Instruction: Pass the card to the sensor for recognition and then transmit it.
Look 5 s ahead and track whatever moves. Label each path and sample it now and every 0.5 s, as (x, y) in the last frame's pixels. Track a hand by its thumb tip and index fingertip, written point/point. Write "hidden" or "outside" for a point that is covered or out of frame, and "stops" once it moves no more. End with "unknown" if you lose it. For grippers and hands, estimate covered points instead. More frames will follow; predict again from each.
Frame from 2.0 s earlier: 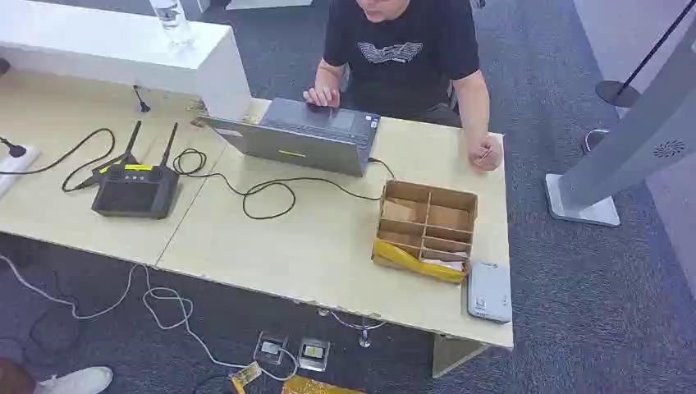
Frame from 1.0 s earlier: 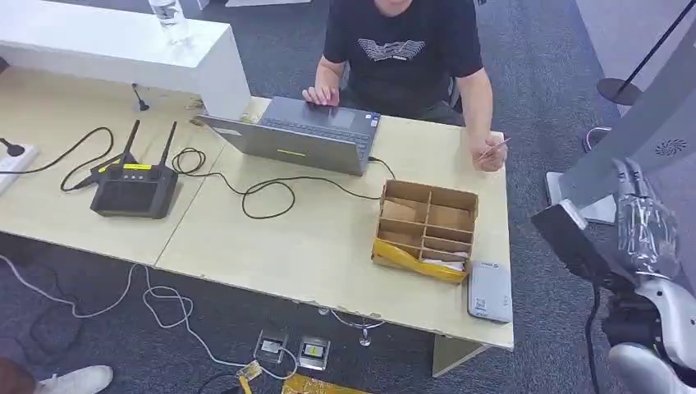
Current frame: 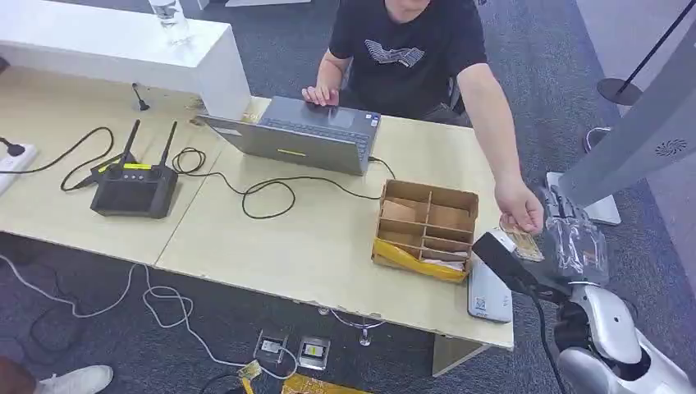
small printed card: (523, 242) (528, 234) (528, 243) (523, 262) (517, 280) (510, 298) (509, 298) (496, 265) (479, 219) (477, 209) (478, 208)
five-fingered robot hand: (520, 250)/(543, 188) (518, 239)/(531, 213) (516, 249)/(528, 236) (512, 269)/(523, 256) (507, 287)/(514, 274) (501, 306)/(505, 293) (501, 305)/(505, 292) (489, 273)/(490, 259) (479, 225)/(472, 213) (478, 216)/(472, 203) (480, 216)/(476, 202)
human hand on the right: (529, 227)/(535, 232) (539, 209)/(544, 216) (492, 179)/(495, 187) (459, 164)/(461, 172) (460, 164)/(462, 171) (460, 163)/(462, 171) (458, 164)/(460, 171) (458, 164)/(460, 171) (458, 164)/(460, 171) (464, 172)/(469, 178) (473, 181)/(480, 188)

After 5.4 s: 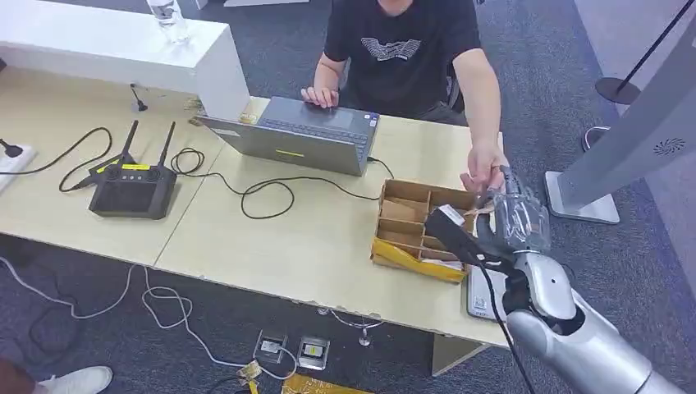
small printed card: (480, 208) (459, 159) (436, 158) stops
five-fingered robot hand: (481, 216)/(480, 201) (476, 238)/(496, 185) (477, 257)/(501, 194) (475, 271)/(499, 209) (467, 274)/(489, 213) (458, 274)/(477, 212) (449, 274)/(467, 211) (444, 273)/(464, 212) (439, 272)/(460, 212) (435, 272)/(457, 215) (432, 269)/(451, 217)
human hand on the right: (478, 187)/(488, 195) (465, 154)/(467, 162) (438, 158)/(444, 165) (431, 162)/(438, 171) stops

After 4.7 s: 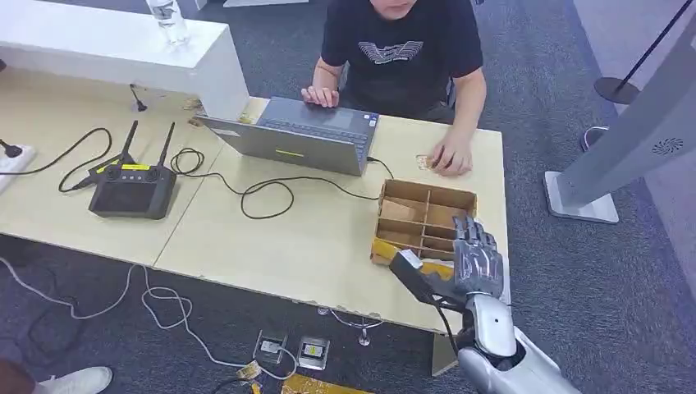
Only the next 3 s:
five-fingered robot hand: (434, 272)/(456, 217) (430, 266)/(447, 217) (427, 264)/(436, 244) (426, 265)/(430, 245) (424, 253)/(428, 231) (424, 236)/(428, 214) (423, 226)/(427, 204)
human hand on the right: (432, 162)/(437, 171) (432, 162)/(437, 171) (432, 162)/(437, 171) (431, 162)/(437, 171) (427, 149)/(432, 161) (422, 134)/(426, 149) (420, 124)/(422, 141)

